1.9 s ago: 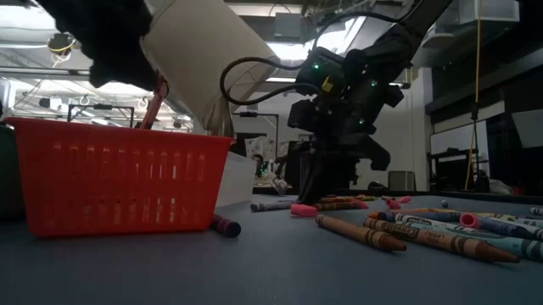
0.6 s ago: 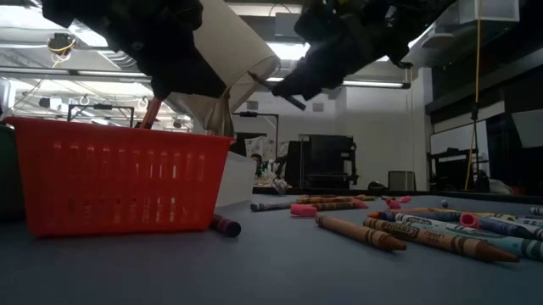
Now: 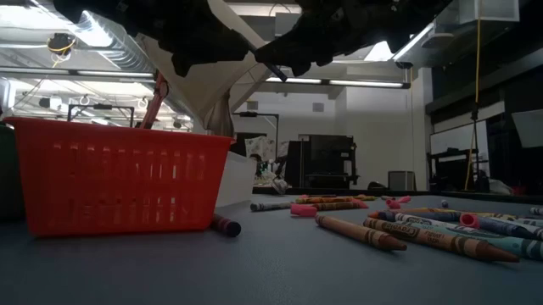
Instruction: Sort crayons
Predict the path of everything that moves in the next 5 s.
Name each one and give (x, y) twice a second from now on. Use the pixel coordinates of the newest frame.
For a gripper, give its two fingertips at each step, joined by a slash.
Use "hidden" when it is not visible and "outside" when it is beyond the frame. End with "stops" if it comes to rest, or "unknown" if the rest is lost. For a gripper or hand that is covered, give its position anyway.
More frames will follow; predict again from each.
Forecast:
dark gray crayon: (262, 58) (262, 58) (262, 58) (261, 59) (234, 57) (156, 77) (105, 108) hidden hidden hidden hidden
robot's left gripper: (247, 54)/(248, 48) (249, 47)/(250, 41) (250, 42)/(251, 38) (250, 42)/(251, 42) (228, 36)/(228, 36) (142, 65)/(142, 65) (79, 116)/(79, 116) (78, 126)/(78, 125) (90, 125)/(91, 125) (101, 121)/(104, 118) (133, 98)/(135, 91)
robot's right gripper: (257, 54)/(256, 55) (256, 57)/(256, 58) (256, 57)/(256, 58) (257, 57)/(256, 59) (280, 91)/(274, 97) (307, 121)/(299, 126) (307, 121)/(299, 126) (308, 121)/(301, 128) (331, 139)/(324, 146) (348, 144)/(339, 151) (392, 139)/(372, 148)

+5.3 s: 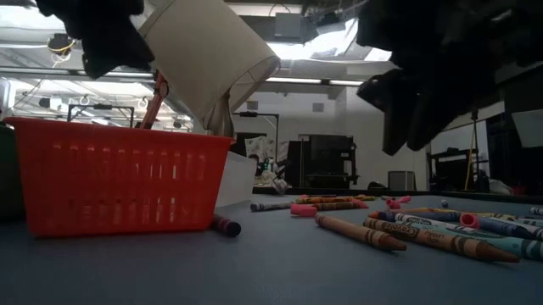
blue crayon: (423, 217) (423, 217) (423, 217) (423, 217) (423, 217) (423, 217) (422, 217) (418, 217) (384, 190) (320, 101) (253, 14)
robot's left gripper: (153, 67)/(154, 58) (153, 63)/(151, 53) (169, 92)/(168, 83) (194, 86)/(194, 74) (195, 84)/(195, 72) (195, 83)/(195, 72) (196, 83)/(196, 72) (196, 83)/(196, 72) (196, 83)/(196, 72) (183, 75)/(179, 63) (208, 33)/(204, 20)
robot's right gripper: (411, 153)/(390, 156) (440, 189)/(420, 188) (445, 209)/(425, 206) (447, 215)/(427, 211) (444, 214)/(431, 212) (446, 235)/(432, 231) (440, 236)/(427, 231) (430, 233)/(428, 232) (398, 197)/(396, 196) (326, 124)/(325, 124) outside

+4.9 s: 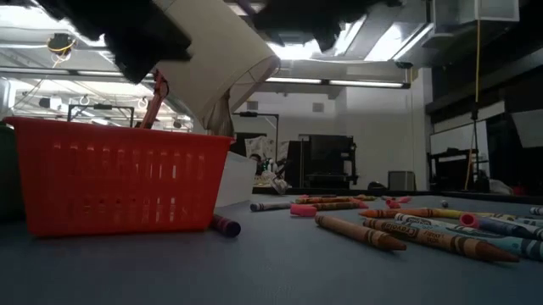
blue crayon: (253, 14) hidden hidden hidden hidden (145, 55) (106, 111) hidden hidden hidden hidden
robot's left gripper: (196, 54)/(192, 41) outside outside outside outside (153, 41)/(152, 39) (114, 111)/(114, 111) (105, 132)/(107, 131) (107, 137)/(108, 137) stops
robot's right gripper: (253, 19)/(253, 22) outside outside outside (263, 21)/(261, 37) (332, 101)/(321, 112) (331, 99)/(320, 110) (342, 95)/(328, 109) (436, 120)/(405, 135) outside outside

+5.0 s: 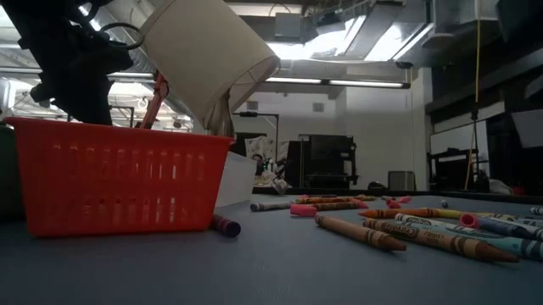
teal crayon: (521, 223) (521, 223) (528, 225) (534, 227) (539, 226) (506, 171) (395, 77) (252, 37) (232, 76) hidden hidden
navy crayon: (501, 227) (501, 227) (496, 227) (492, 226) (486, 226) (479, 225) stops
robot's left gripper: (109, 136)/(112, 135) (109, 136)/(115, 135) (110, 135)/(117, 134) (123, 131)/(129, 128) (164, 98)/(168, 92) (173, 71)/(173, 63) (165, 62)/(163, 52) (191, 45)/(187, 36) (207, 69)/(204, 62) stops
robot's right gripper: outside outside outside outside outside outside (402, 91)/(401, 91) (252, 38)/(252, 39) (233, 70)/(234, 71) (224, 140)/(225, 140) (217, 138)/(221, 138)

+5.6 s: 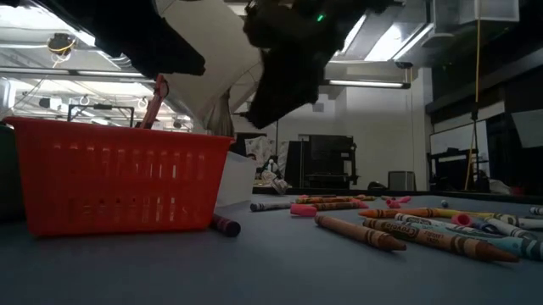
light blue crayon: (480, 241) (480, 241) (480, 241) (480, 241) (473, 240) (462, 238) (455, 238) (449, 237) (443, 237) (434, 230) (357, 160)
tan crayon: (360, 233) (360, 233) (360, 233) (360, 233) (360, 233) (359, 233) (355, 233) (351, 233) (330, 236) (274, 242) (272, 243)
brown crayon: (440, 241) (440, 241) (440, 241) (440, 241) (436, 241) (428, 242) (421, 243) (417, 244) (404, 247) (363, 253) (335, 258)
pale gray-blue crayon: (438, 226) (438, 226) (438, 226) (438, 226) (444, 226) (451, 226) (449, 226) (447, 226) (445, 225) (443, 225) (439, 225)
robot's right gripper: (251, 121)/(257, 127) (366, 140)/(359, 148) (485, 202)/(464, 204) (525, 198)/(500, 201) (520, 208)/(497, 209) (525, 265)/(500, 254) (529, 288)/(503, 271) (515, 285)/(493, 269) (493, 273)/(490, 270) (483, 245)/(480, 243) (386, 172)/(386, 172)

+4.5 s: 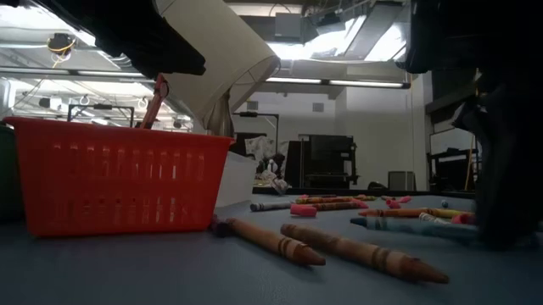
light blue crayon: (434, 230) (357, 160) (255, 134) (226, 110) (225, 118) hidden hidden hidden hidden hidden hidden
brown crayon: (363, 253) (335, 258) stops
robot's left gripper: (207, 71)/(203, 64) (207, 71)/(203, 64) (206, 71)/(203, 64) (207, 71)/(203, 64) (207, 71)/(203, 64) (207, 70)/(204, 62) (216, 29)/(211, 15) (215, 30)/(209, 16) (215, 30)/(209, 15) outside outside
robot's right gripper: (483, 245)/(480, 243) (386, 172)/(386, 172) (273, 144)/(275, 145) (234, 119)/(236, 120) (232, 125)/(234, 126) (223, 117)/(233, 123) (223, 84)/(232, 95) (326, 64)/(316, 87) outside/(414, 47) outside outside

